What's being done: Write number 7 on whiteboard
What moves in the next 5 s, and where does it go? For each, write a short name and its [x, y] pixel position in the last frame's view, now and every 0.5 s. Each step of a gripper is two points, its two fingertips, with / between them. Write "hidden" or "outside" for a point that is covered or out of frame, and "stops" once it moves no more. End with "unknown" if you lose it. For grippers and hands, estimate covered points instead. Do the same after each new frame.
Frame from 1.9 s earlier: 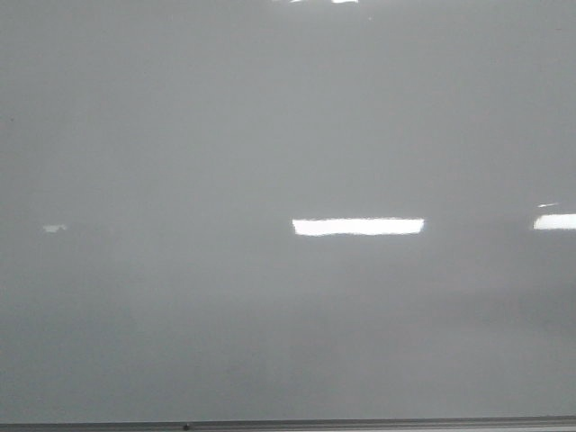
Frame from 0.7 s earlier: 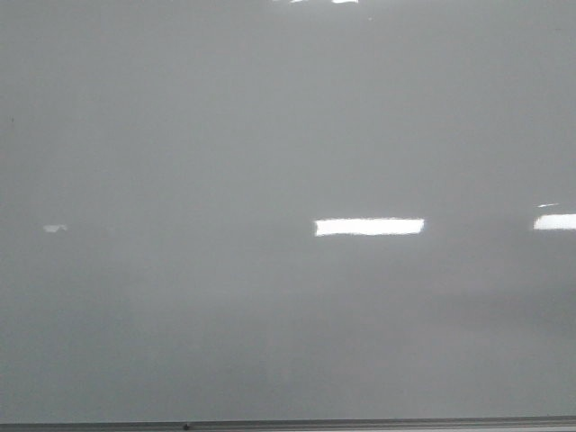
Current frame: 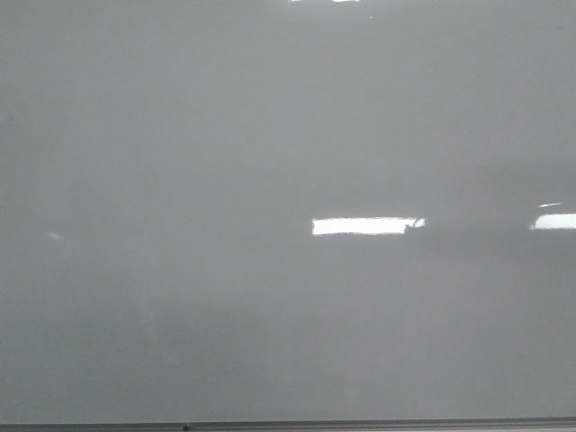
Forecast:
black-tipped whiteboard marker with taped red piece: hidden hidden hidden hidden hidden hidden hidden [3, 151] [40, 130] [89, 103] [126, 89]
robot's left gripper: outside outside outside outside outside outside outside outside [104, 192]/[102, 214] [142, 187]/[139, 216] [147, 180]/[144, 208]
robot's right gripper: outside outside outside outside outside outside outside outside outside/[573, 43] outside/[214, 1] [62, 28]/[124, 36]

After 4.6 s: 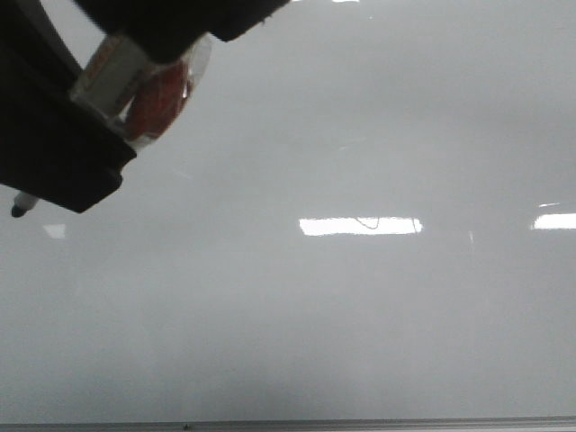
black-tipped whiteboard marker with taped red piece: [100, 96] [135, 87] [169, 78] [208, 73] [246, 69] [193, 68] [190, 100] [255, 101] [253, 141] [171, 132] [89, 123]
robot's left gripper: [142, 187]/[139, 216] [149, 176]/[146, 203] [105, 69]/[87, 185] outside outside outside outside outside outside outside outside
robot's right gripper: outside/[167, 8] [84, 33]/[125, 36] [135, 23]/[165, 28] [271, 38]/[290, 39] [262, 28]/[283, 31] [194, 47]/[214, 49] [193, 85]/[212, 84] [322, 59]/[339, 62] [266, 154]/[282, 153] [180, 178]/[201, 175] [110, 74]/[137, 75]

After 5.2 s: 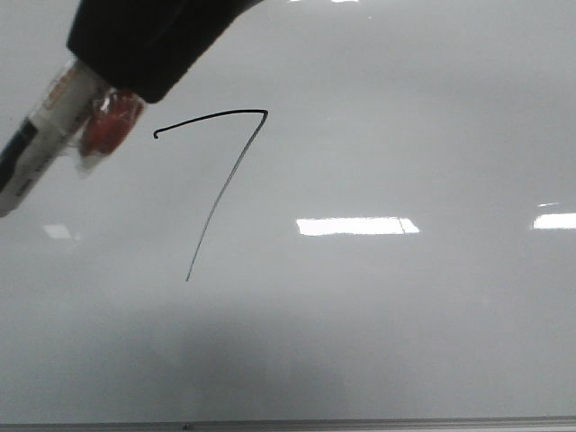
black-tipped whiteboard marker with taped red piece: [56, 120] [30, 101] [5, 81] hidden hidden hidden hidden hidden hidden hidden hidden
robot's right gripper: [42, 66]/[78, 68] outside/[3, 66] outside outside outside outside outside outside outside stops

